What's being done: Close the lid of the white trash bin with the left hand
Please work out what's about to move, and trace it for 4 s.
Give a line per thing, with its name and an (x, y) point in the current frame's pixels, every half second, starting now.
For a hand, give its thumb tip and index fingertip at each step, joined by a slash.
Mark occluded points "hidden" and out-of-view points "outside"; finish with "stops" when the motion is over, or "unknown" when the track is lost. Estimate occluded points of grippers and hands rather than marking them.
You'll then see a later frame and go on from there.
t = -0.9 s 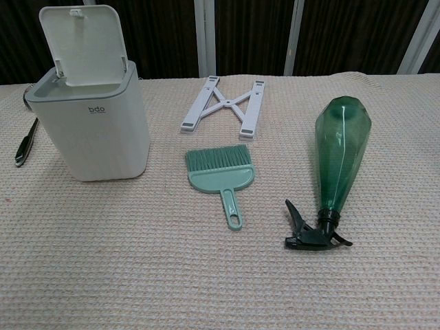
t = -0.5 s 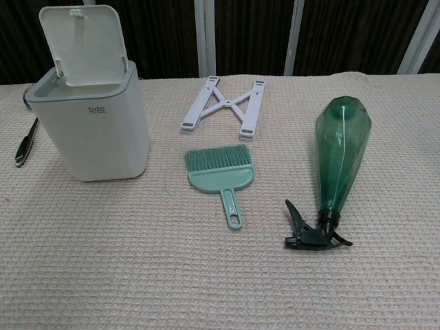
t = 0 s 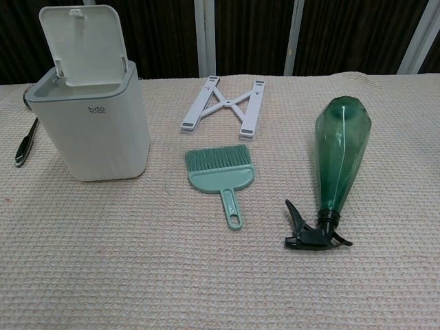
white trash bin lid: (85, 45) (85, 45) (85, 45) (84, 46) (80, 50) (76, 63) (80, 76) (83, 80) (82, 80)
left robot hand: outside outside (29, 3)/(55, 0) (44, 9)/(67, 5) (49, 17)/(76, 19) (30, 37)/(69, 50) (27, 67)/(69, 81) (35, 71)/(74, 84) (35, 58)/(76, 70)

